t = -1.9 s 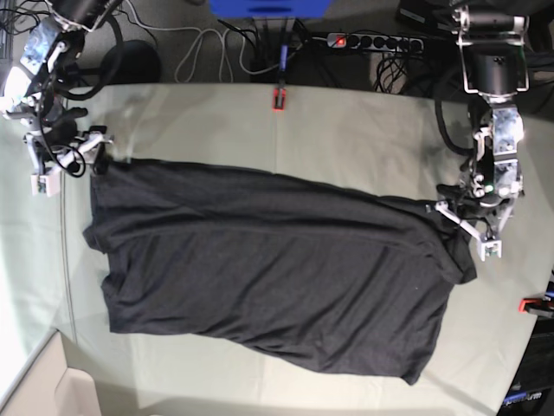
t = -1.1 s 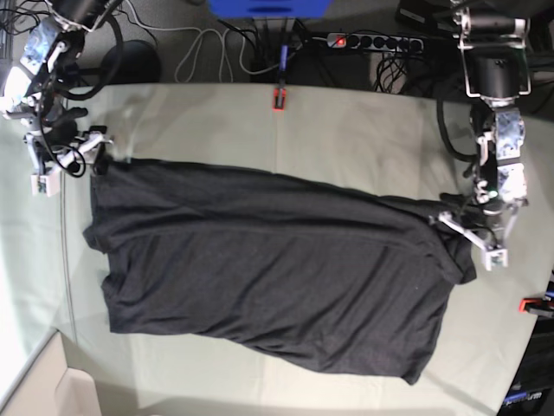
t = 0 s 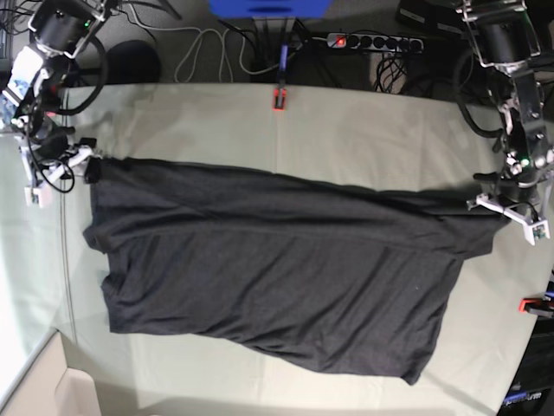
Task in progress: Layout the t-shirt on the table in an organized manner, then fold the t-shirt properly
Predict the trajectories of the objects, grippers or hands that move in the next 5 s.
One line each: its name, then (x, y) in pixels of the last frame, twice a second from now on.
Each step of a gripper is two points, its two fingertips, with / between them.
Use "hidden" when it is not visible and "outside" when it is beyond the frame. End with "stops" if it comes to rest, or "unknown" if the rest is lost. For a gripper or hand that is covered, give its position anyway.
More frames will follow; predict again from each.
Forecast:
dark grey t-shirt: (280, 262) (280, 262) (278, 260) (268, 242) (262, 222) (261, 217) stops
robot's left gripper: (508, 213)/(507, 213) (507, 213)/(507, 213) (507, 212)/(506, 212) (504, 189)/(504, 189) (503, 162)/(503, 162) (503, 146)/(502, 146) (497, 133)/(497, 133) (503, 136)/(480, 140) (530, 227)/(507, 239) (471, 291)/(448, 298) (465, 286)/(441, 290)
robot's right gripper: (95, 176)/(73, 172) (110, 171)/(88, 168) (108, 163)/(106, 163) (82, 134)/(81, 134) (63, 105)/(61, 105) (63, 100)/(61, 100) (64, 99)/(62, 99) (56, 108)/(37, 108) (43, 166)/(23, 165) (60, 205)/(40, 204) (74, 238)/(55, 236)

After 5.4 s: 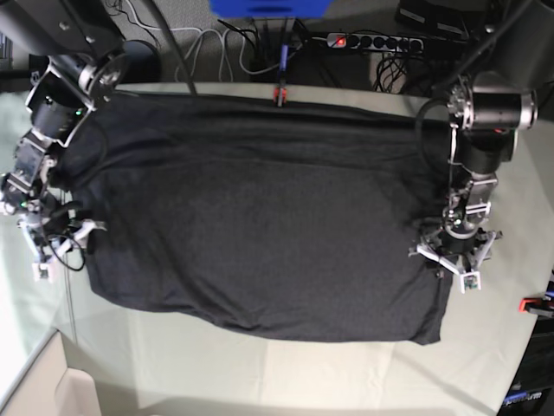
dark grey t-shirt: (261, 215) (261, 215) (261, 215) (261, 215) (261, 215) (261, 215) (261, 214) (257, 205) (254, 191) (251, 177) (251, 174)
robot's left gripper: (462, 266)/(438, 271) (446, 269)/(433, 270) (439, 269)/(438, 269) (436, 273)/(435, 273) (440, 282)/(439, 282) (441, 281)/(440, 281) (439, 272)/(438, 272) (453, 273)/(451, 273) (477, 259)/(475, 259) (487, 205)/(486, 205) (488, 188)/(487, 188)
robot's right gripper: (91, 246)/(72, 244) (99, 246)/(82, 243) (100, 244)/(86, 241) (73, 241)/(72, 241) (86, 242)/(73, 240) (97, 241)/(78, 237) (74, 241)/(73, 241) (59, 219)/(57, 219) (50, 184)/(48, 184) (46, 154)/(44, 153) (62, 135)/(60, 135)

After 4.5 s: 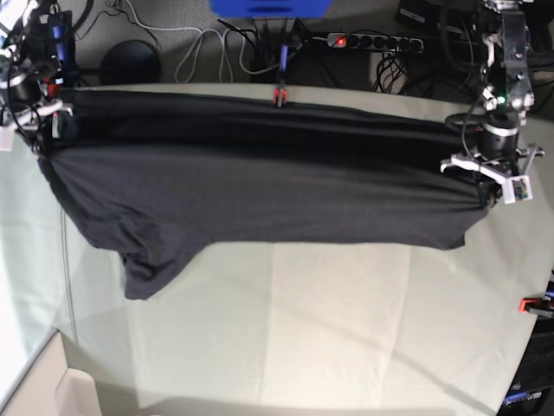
dark grey t-shirt: (251, 177) (251, 174) (251, 173) (251, 172) (251, 172) (251, 172) (251, 172) (251, 172) (251, 172) (254, 179) (260, 200)
robot's left gripper: (487, 205)/(486, 205) (488, 188)/(487, 188) (485, 173)/(484, 174) (496, 168)/(472, 173) (520, 209)/(498, 220) (475, 228)/(454, 238) (462, 235)/(451, 239) (457, 236)/(456, 237) (458, 236)/(456, 237) (459, 247)/(457, 248) (470, 313)/(469, 314)
robot's right gripper: (46, 154)/(44, 153) (62, 135)/(60, 135) (61, 128)/(60, 128) (68, 124)/(51, 123) (51, 168)/(30, 165) (57, 202)/(34, 199) (87, 219)/(64, 218) (114, 218)/(93, 218) (111, 217)/(89, 217) (101, 220)/(101, 220) (75, 296)/(74, 296)

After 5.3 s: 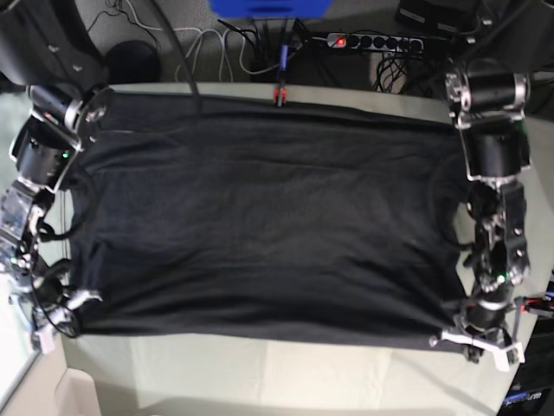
dark grey t-shirt: (262, 221) (262, 210) (256, 182) (257, 171) stops
robot's left gripper: (472, 353)/(470, 354) (467, 329)/(465, 330) (462, 260)/(460, 260) (481, 214)/(480, 215) (478, 186)/(476, 187) (486, 166)/(463, 173) (486, 159)/(464, 169) (486, 159)/(464, 169) (486, 161)/(464, 171) (486, 166)/(464, 176) (496, 171)/(459, 192)
robot's right gripper: (76, 325)/(76, 325) (72, 287)/(71, 287) (74, 205)/(74, 205) (63, 165)/(62, 165) (72, 152)/(71, 152) (55, 166)/(39, 166) (109, 237)/(84, 239) (123, 228)/(98, 231) (106, 219)/(104, 220) (77, 174)/(75, 174) (97, 135)/(79, 136)

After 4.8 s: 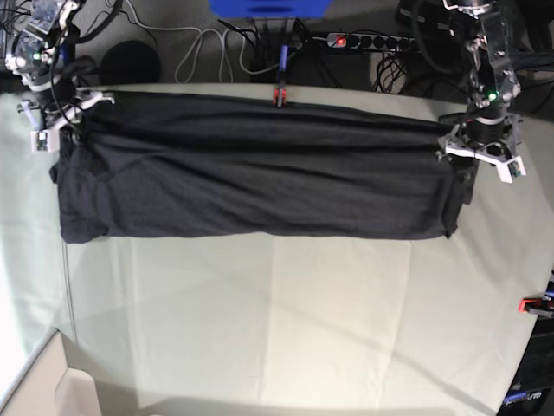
dark grey t-shirt: (256, 168) (256, 168) (256, 168) (255, 168) (220, 167) (204, 167) (201, 167) (197, 167) stops
robot's left gripper: (490, 164)/(460, 178) (497, 181)/(460, 203) (471, 177)/(431, 193) (450, 184)/(447, 185) (345, 196)/(341, 196) (252, 192)/(248, 190) (226, 198)/(222, 196) (237, 201)/(211, 186) (273, 201)/(253, 192) (190, 163)/(175, 148) (259, 234)/(238, 226)
robot's right gripper: (84, 140)/(81, 140) (100, 135)/(80, 135) (102, 133)/(83, 134) (102, 133)/(82, 134) (102, 134)/(82, 134) (101, 134)/(81, 134) (97, 135)/(77, 136) (96, 135)/(76, 136) (97, 134)/(78, 134) (96, 135)/(77, 136) (78, 137)/(59, 136)

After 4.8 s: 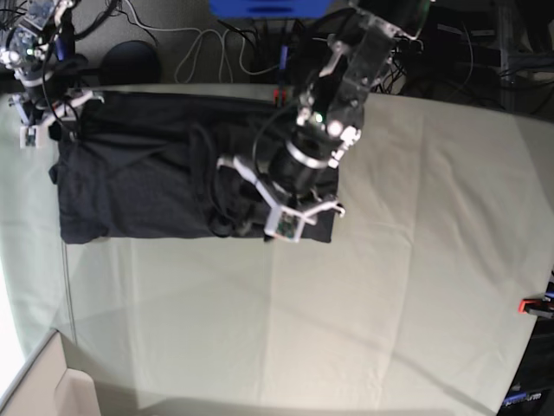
dark grey t-shirt: (196, 167) (196, 167) (196, 167) (196, 167) (196, 167) (196, 167) (196, 167) (206, 167) (232, 170) (260, 173) (265, 173)
robot's left gripper: (262, 233)/(240, 225) (224, 219)/(207, 209) (178, 251)/(158, 240) (328, 228)/(307, 223) (390, 213)/(371, 213) (412, 230)/(393, 231) (449, 226)/(429, 229) (488, 209)/(470, 215) (518, 184)/(501, 192) (527, 175)/(510, 181) (525, 172)/(508, 177)
robot's right gripper: (80, 136)/(60, 135) (79, 136)/(59, 136) (63, 139)/(38, 134) (53, 158)/(26, 151) (67, 175)/(39, 166) (77, 168)/(52, 157) (77, 162)/(73, 160) (112, 161)/(109, 161) (183, 192)/(179, 193) (284, 188)/(280, 191) (320, 171)/(316, 174)

